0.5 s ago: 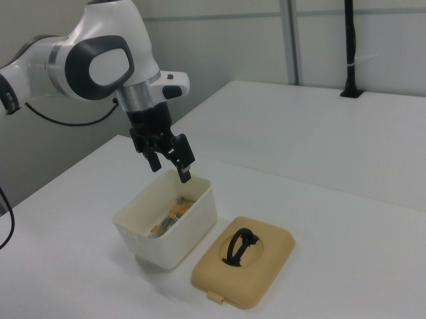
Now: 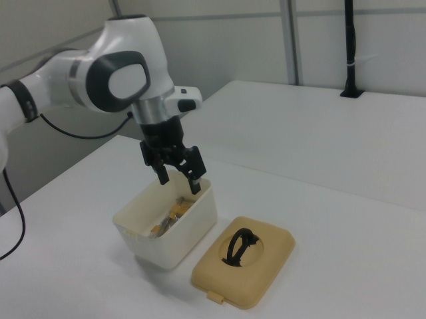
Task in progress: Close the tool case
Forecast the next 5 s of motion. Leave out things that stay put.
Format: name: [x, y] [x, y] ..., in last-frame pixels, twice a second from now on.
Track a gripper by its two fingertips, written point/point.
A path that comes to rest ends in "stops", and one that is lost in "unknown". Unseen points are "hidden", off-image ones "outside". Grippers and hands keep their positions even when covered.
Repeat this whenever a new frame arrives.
tan lid with black handle: [244, 261] [244, 261] [244, 261] [245, 262] [248, 260] [251, 250] [253, 239] [206, 218] [166, 201] stops
gripper: [196, 192]/[167, 184] [227, 216]/[198, 208] [250, 245]/[222, 237] [250, 249]/[231, 244] [246, 249]/[242, 248] [254, 236]/[251, 235] [254, 218]/[250, 218] [198, 195]/[195, 194] [150, 184]/[148, 182] [150, 183]/[147, 182] [152, 187]/[150, 186]

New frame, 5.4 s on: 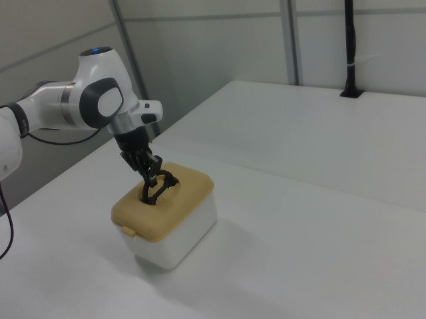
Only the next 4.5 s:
gripper: [154, 186]/[152, 185] [161, 185]/[147, 180] [177, 176]/[155, 166] [198, 177]/[174, 163] [206, 181]/[181, 167] [203, 183]/[177, 169] [201, 183]/[175, 169] [197, 187]/[171, 174] stops

